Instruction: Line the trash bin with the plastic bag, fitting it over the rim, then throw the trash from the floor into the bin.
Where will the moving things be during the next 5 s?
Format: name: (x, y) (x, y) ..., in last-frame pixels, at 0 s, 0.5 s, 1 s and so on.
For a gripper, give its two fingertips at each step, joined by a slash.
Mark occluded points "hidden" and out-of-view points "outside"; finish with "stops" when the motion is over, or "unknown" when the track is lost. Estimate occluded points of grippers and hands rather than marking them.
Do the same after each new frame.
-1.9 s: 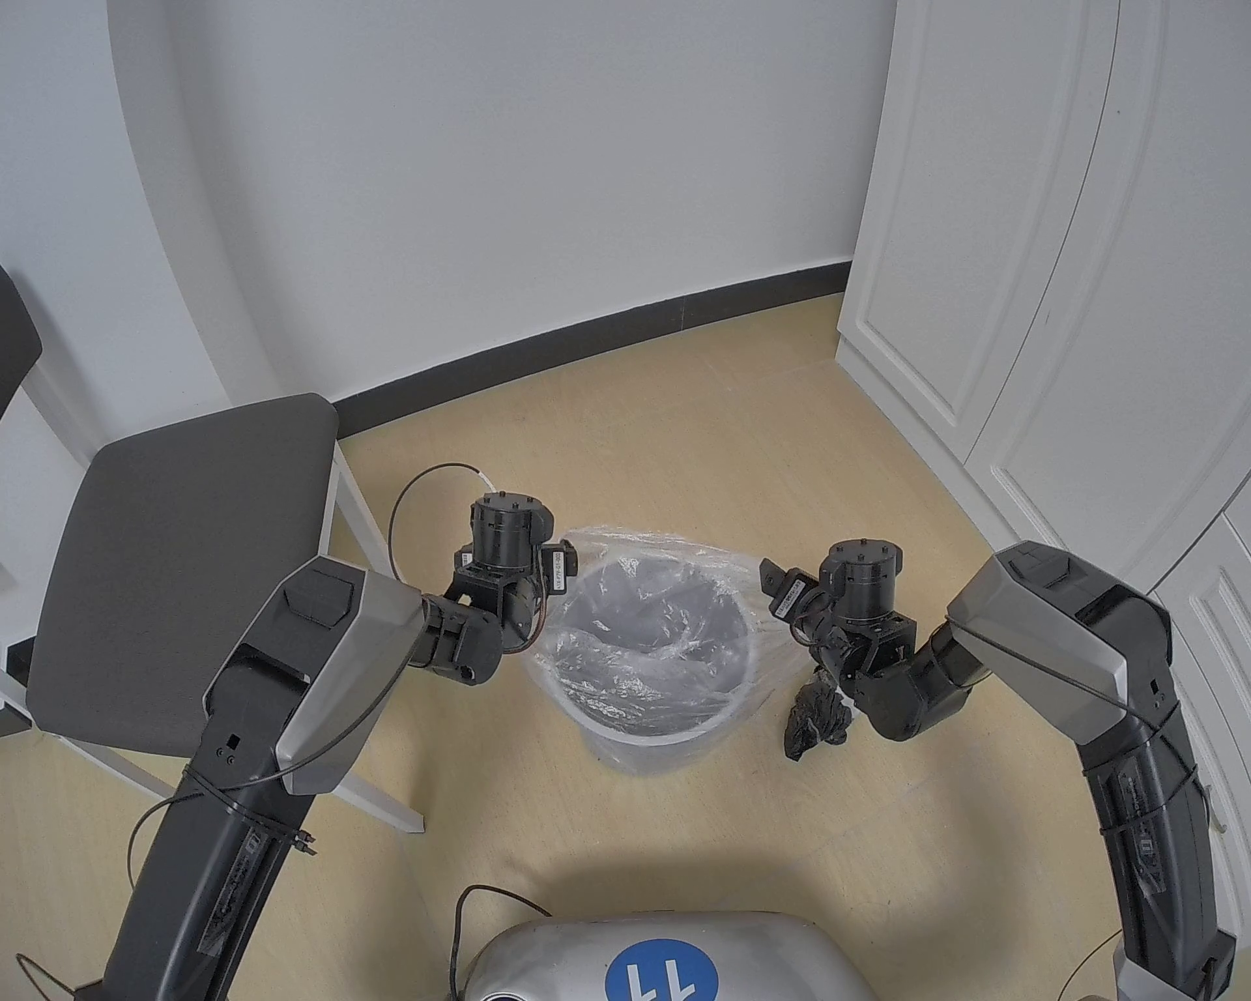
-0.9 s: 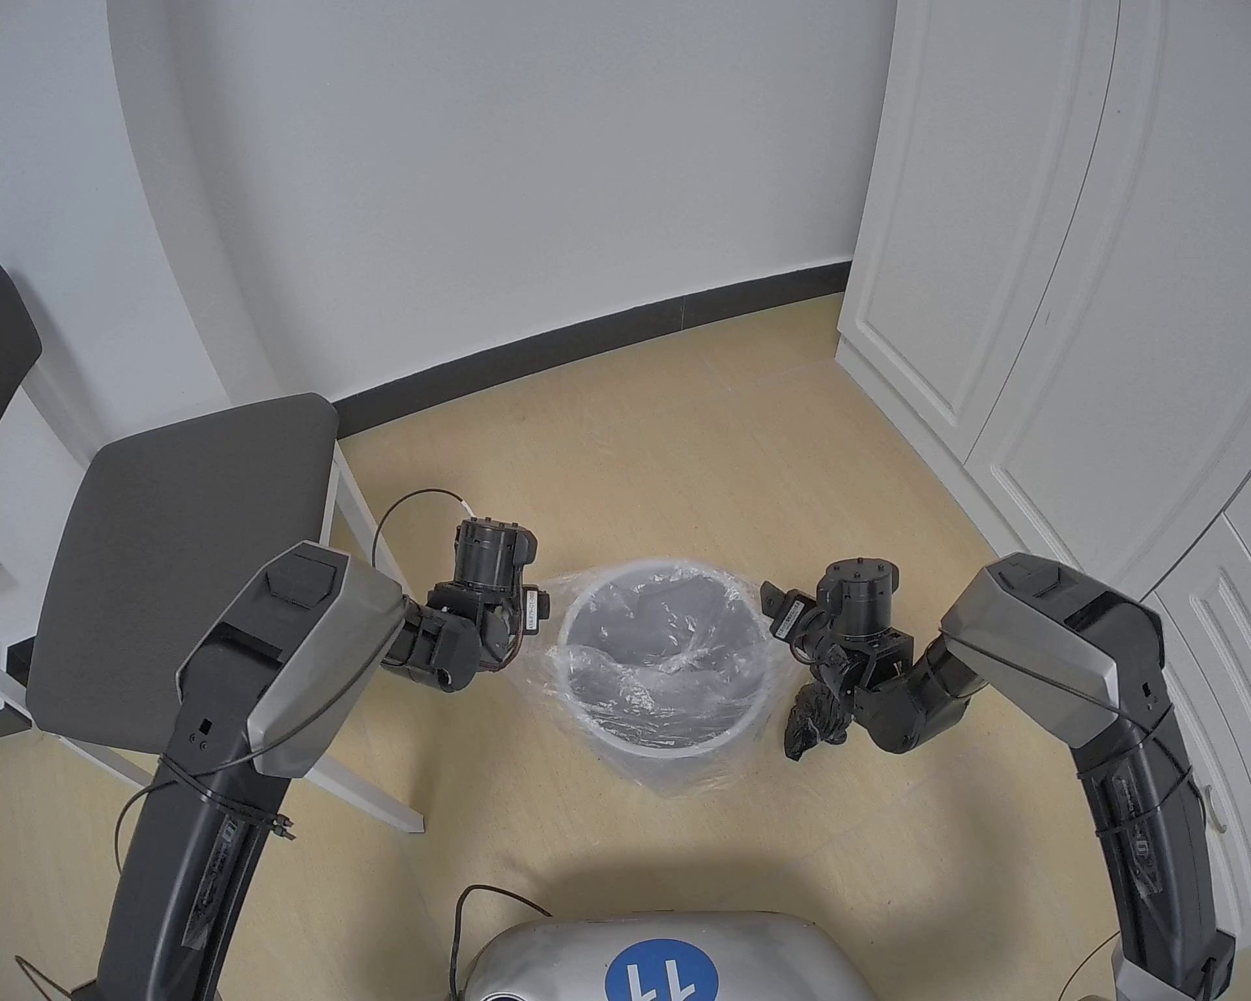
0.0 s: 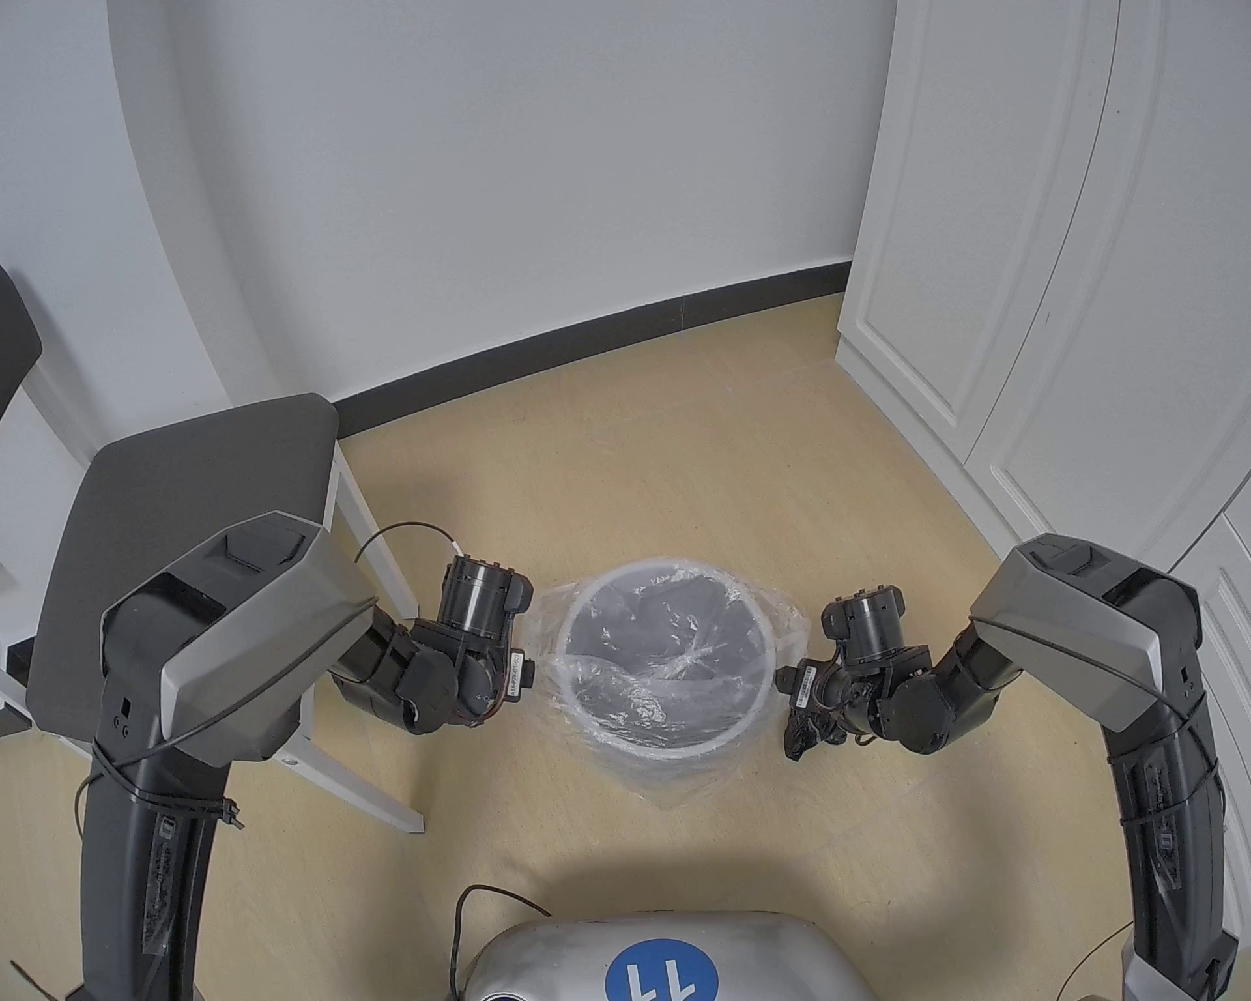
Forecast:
robot's left gripper: (428, 652)/(514, 664) (437, 673)/(519, 690) (407, 675)/(493, 692) (486, 619)/(592, 640) (546, 614)/(642, 640) (519, 673)/(609, 702) (485, 715)/(578, 743) (490, 721)/(578, 748) (482, 750)/(568, 780) (532, 691)/(632, 724) (583, 649)/(674, 677)
robot's right gripper: (782, 675)/(857, 691) (783, 687)/(856, 703) (793, 698)/(869, 707) (808, 667)/(887, 676) (857, 578)/(941, 589) (886, 550)/(970, 557) (897, 551)/(980, 559) (891, 575)/(973, 579) (877, 592)/(959, 593) (879, 593)/(960, 594) (896, 580)/(976, 584)

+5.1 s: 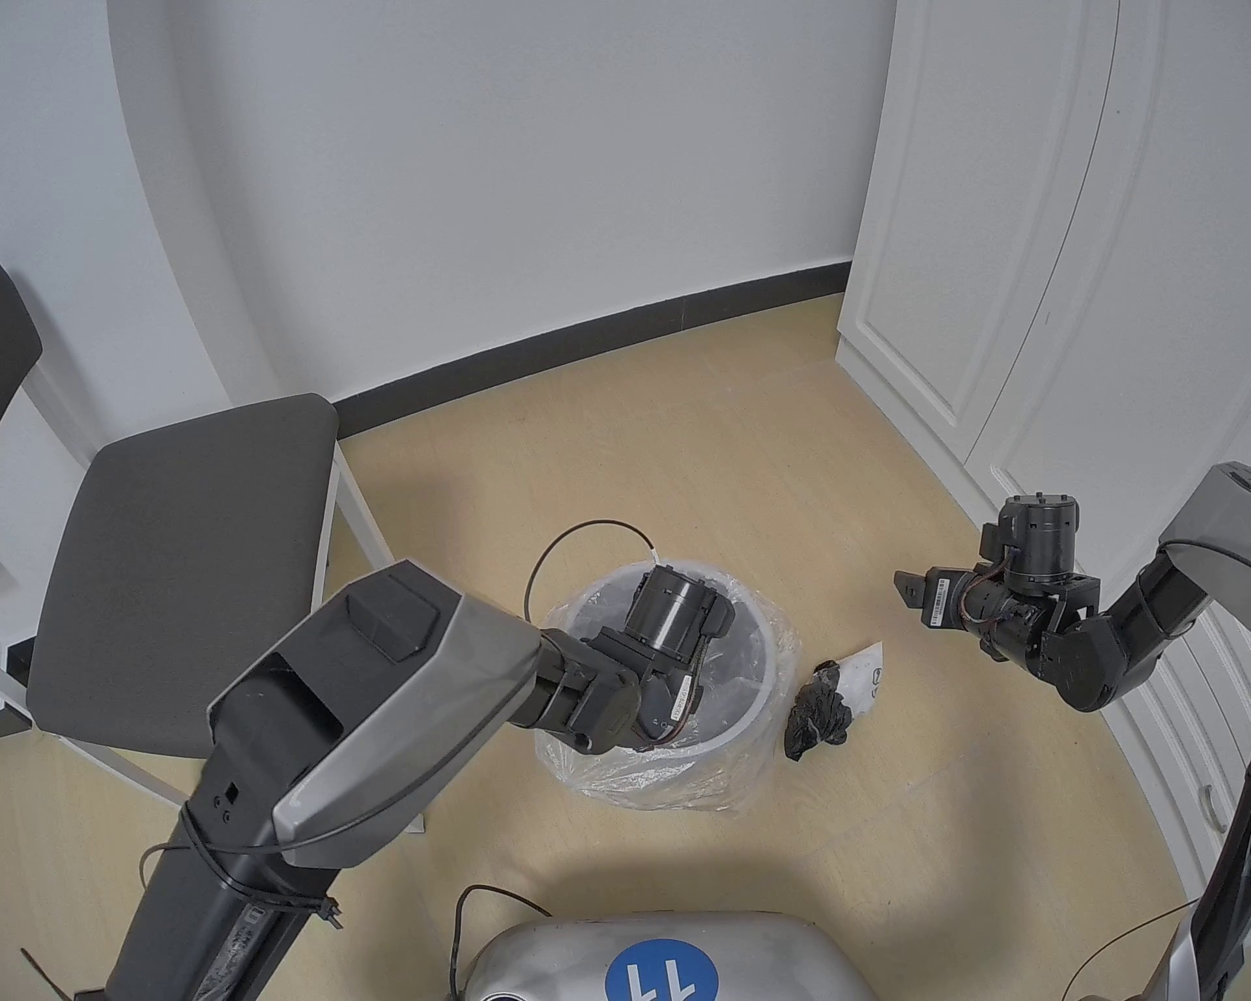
clear plastic bag: (663, 686) (663, 685) (664, 685) (665, 684) (665, 684) (664, 673) (663, 659) stops
crumpled black plastic: (817, 712) (817, 712) (817, 712) (817, 712) (817, 712) (815, 702) (813, 688) (813, 688) (813, 688) (812, 688) (824, 684)
robot's left gripper: (586, 654)/(674, 683) (599, 698)/(685, 733) (615, 711)/(704, 746) (581, 680)/(681, 710) (525, 632)/(645, 656) (441, 561)/(583, 572) (269, 528)/(404, 528) (212, 534)/(334, 524) (225, 548)/(347, 539) (227, 545)/(353, 533) (210, 559)/(332, 542)
robot's right gripper: (901, 576)/(980, 581) (909, 568)/(987, 574) (907, 571)/(985, 577) (899, 587)/(975, 592) (878, 626)/(944, 646) (871, 631)/(929, 662) (844, 606)/(899, 641) (823, 641)/(881, 670) (791, 666)/(854, 691) (796, 680)/(839, 696) (830, 686)/(833, 687)

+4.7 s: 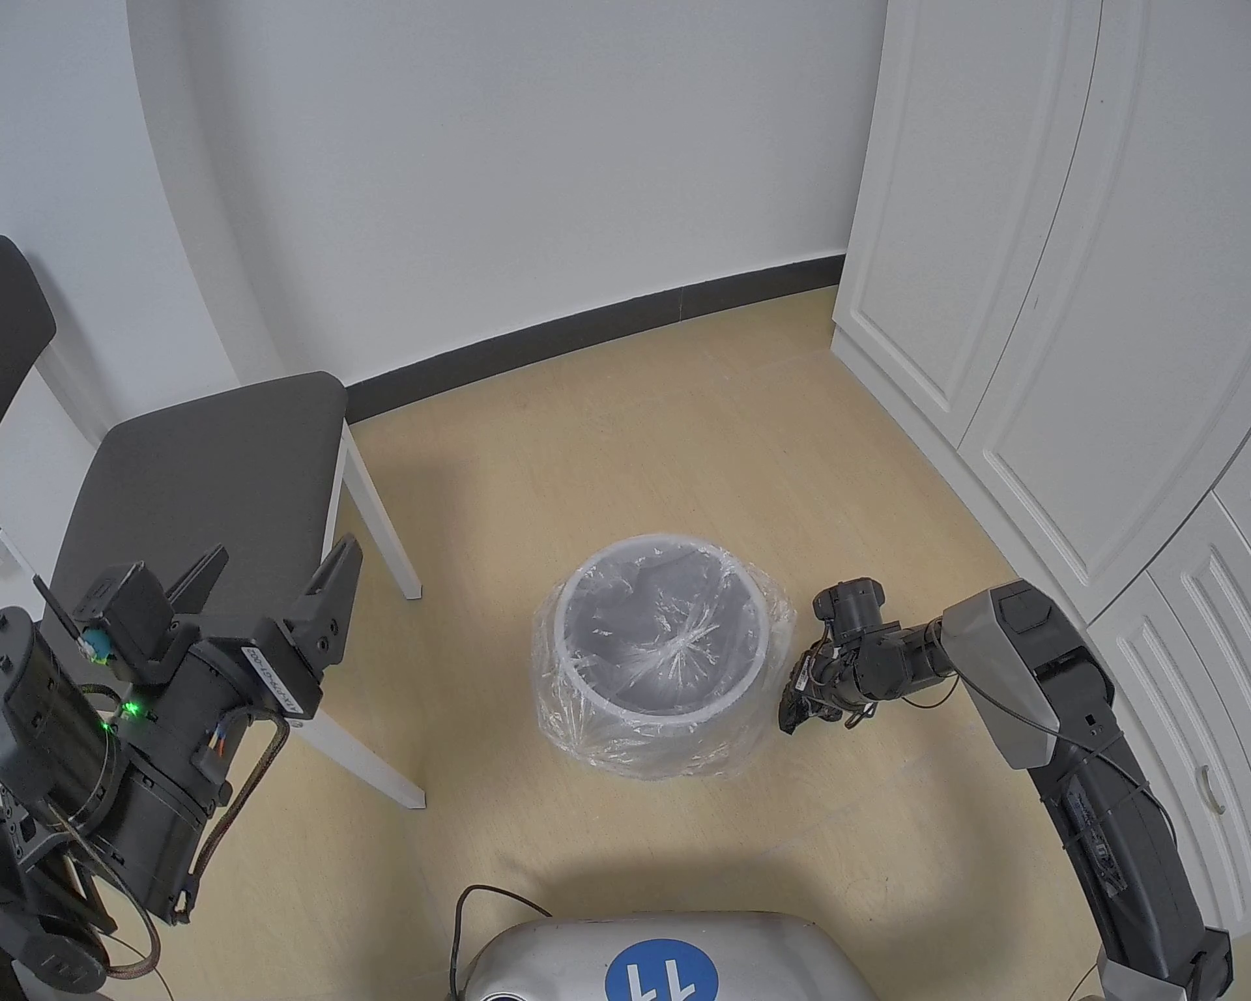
crumpled black plastic: (811, 688) (833, 680) (837, 680) (852, 673) (910, 618) (968, 563) (935, 525) (843, 499) (763, 491) (738, 559) (713, 628)
white wrapper: hidden hidden hidden hidden hidden hidden hidden hidden (704, 485) (679, 555) (653, 625)
robot's left gripper: (223, 556)/(348, 543) (208, 578)/(329, 566) (194, 579)/(310, 564) (204, 571)/(313, 554) (225, 596)/(339, 592) (233, 603)/(348, 603) (234, 605)/(349, 605) (251, 627)/(370, 636) (257, 636)/(377, 649) (249, 628)/(367, 638) (245, 627)/(363, 636)
robot's right gripper: (816, 688)/(820, 690) (840, 678)/(844, 679) (846, 676)/(849, 678) (871, 662)/(874, 664) (955, 609)/(959, 611) (1021, 540)/(1025, 539) (1022, 447)/(1025, 442) (887, 398)/(888, 394) (766, 439)/(767, 435) (677, 521)/(677, 517) (681, 585)/(681, 581)

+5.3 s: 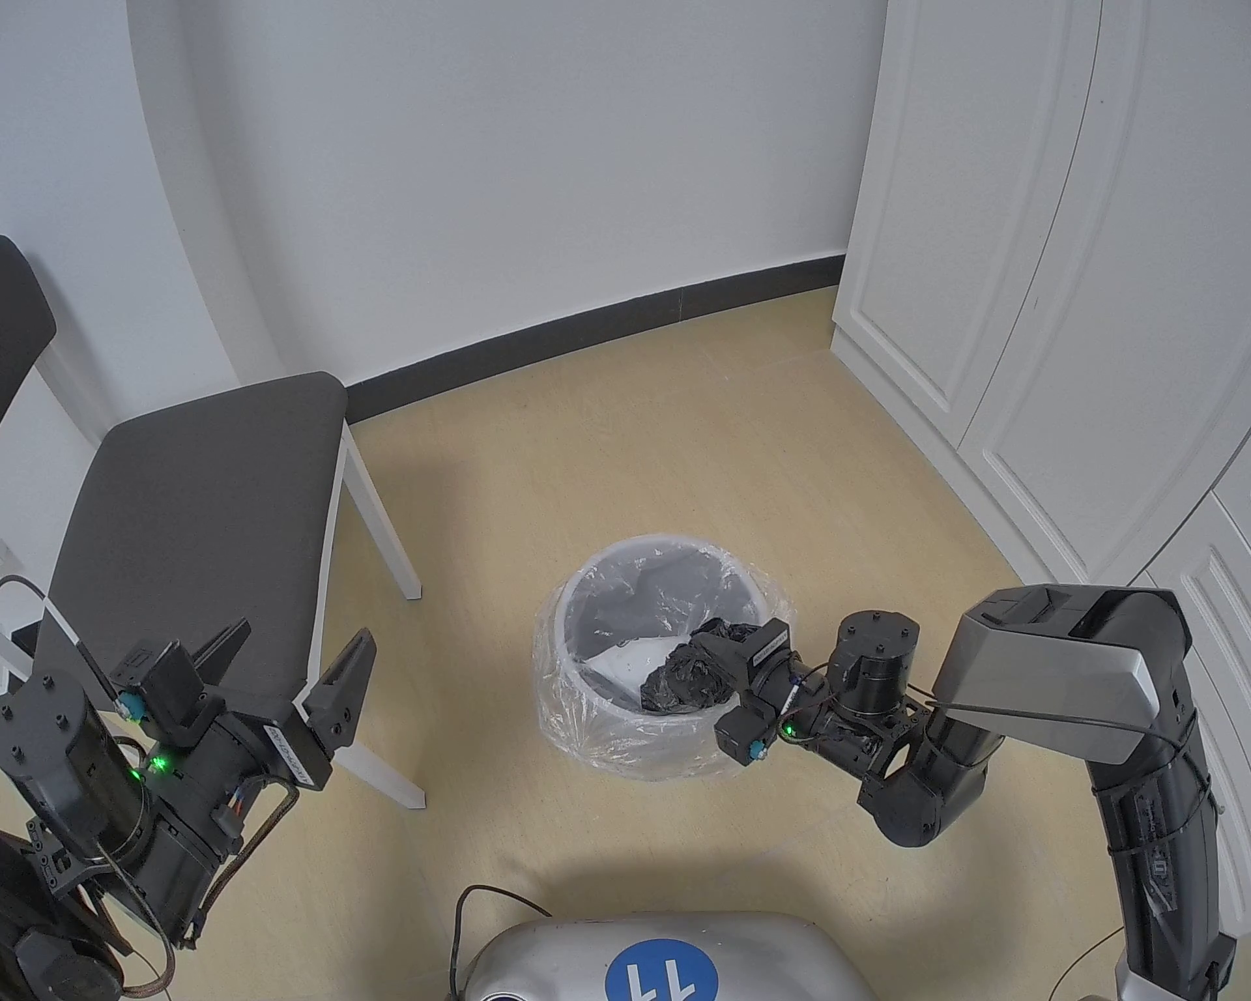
clear plastic bag: (663, 659) (663, 659) (663, 682) (663, 694) (663, 718) (662, 733) stops
crumpled black plastic: (698, 669) (696, 655) (700, 663) (700, 669) (690, 687) (683, 702) (680, 714) (677, 725) (675, 729) stops
white wrapper: (637, 667) (639, 651) (643, 661) (643, 667) (633, 687) (627, 704) (627, 714) (626, 723) stops
robot's left gripper: (246, 627)/(364, 637) (239, 601)/(357, 606) (247, 621)/(365, 631) stops
robot's right gripper: (698, 642)/(697, 638) (698, 622)/(697, 618) (700, 630)/(700, 627) (698, 635)/(697, 632) (681, 659)/(681, 655) (664, 677)/(663, 673) (659, 705)/(657, 702) (675, 720)/(674, 717) (664, 695)/(663, 691) (656, 700)/(640, 629) (640, 713)/(638, 629)

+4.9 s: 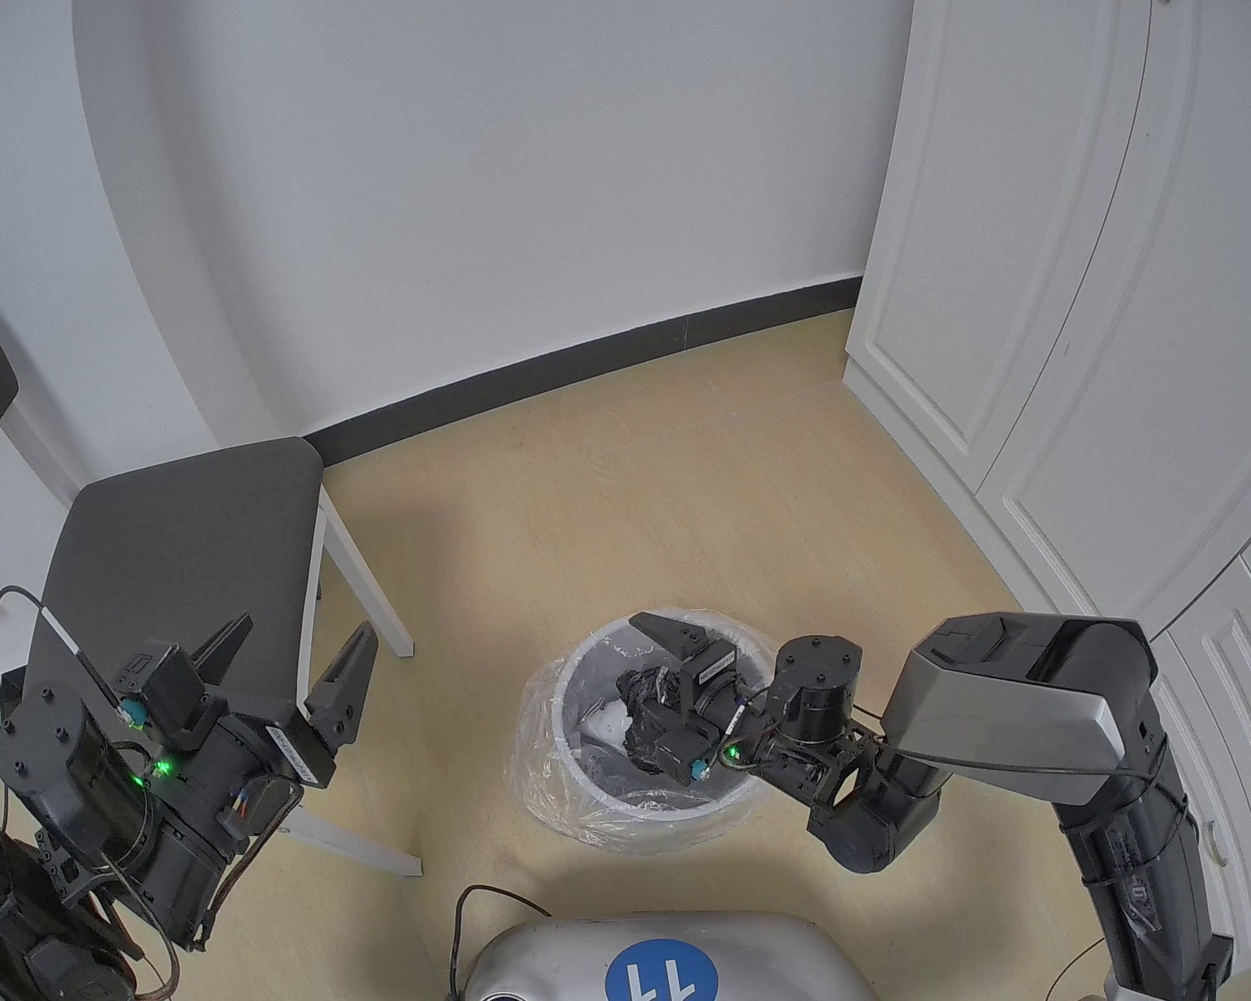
crumpled black plastic: (663, 720) (676, 762) stops
robot's left gripper: (248, 622)/(365, 631) (249, 628)/(366, 637) (252, 630)/(368, 637) (217, 623)/(328, 622) (86, 555)/(180, 539) (9, 603)/(92, 596) outside outside outside (12, 824)/(88, 841) (26, 827)/(106, 854)
robot's right gripper: (644, 698)/(636, 619) (649, 757)/(668, 663) (734, 644)/(810, 569) (910, 528)/(1018, 500) (1152, 477)/(1233, 507) outside outside outside outside outside (1240, 785)/outside

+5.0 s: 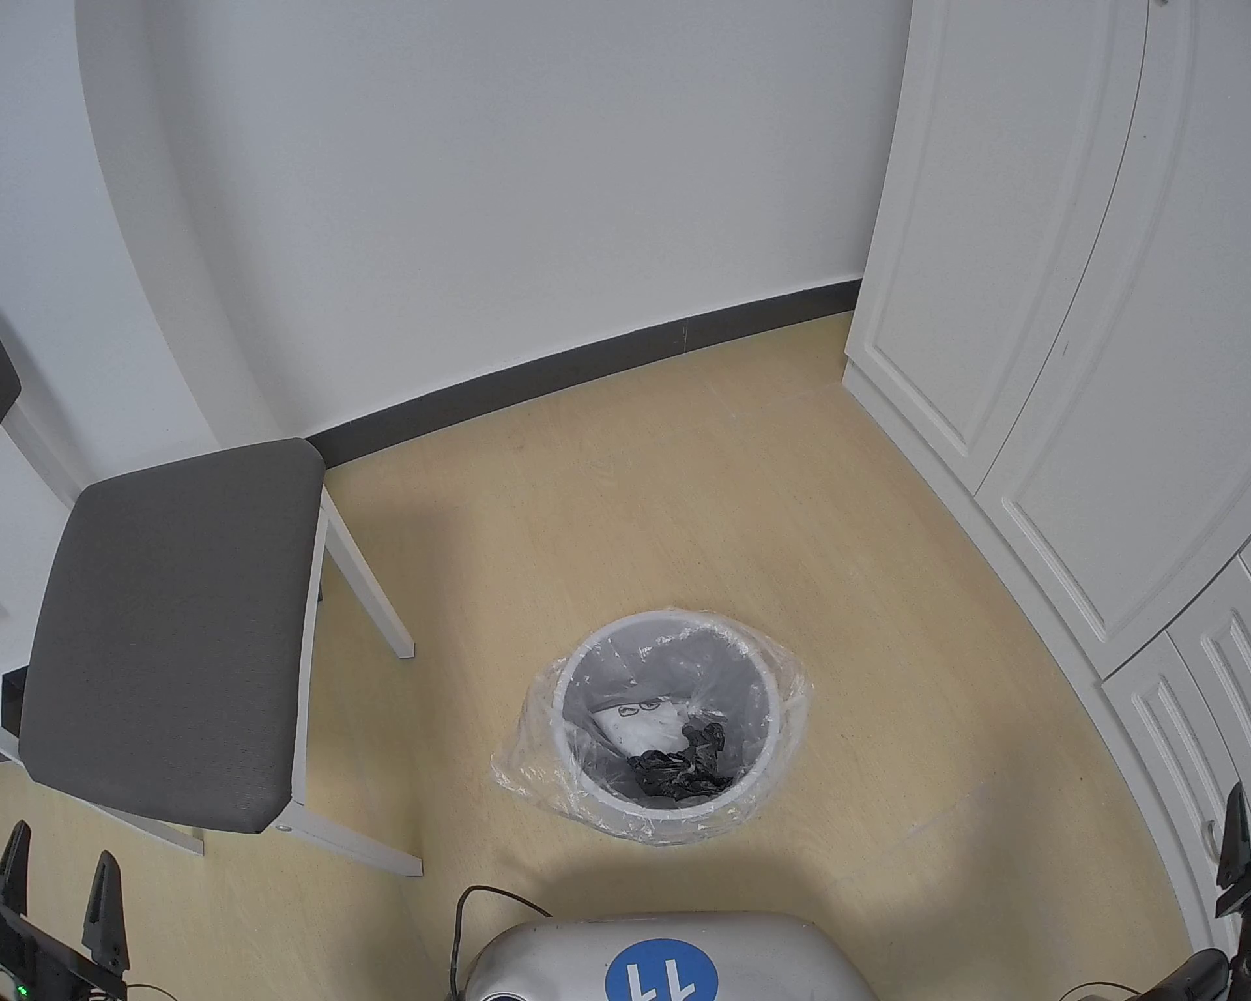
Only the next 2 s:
robot's left gripper: (26, 827)/(106, 854) (54, 839)/(141, 882) stops
robot's right gripper: (1240, 785)/outside (1206, 811)/outside (1178, 839)/(1242, 793) (1180, 836)/(1247, 789) (1194, 822)/outside

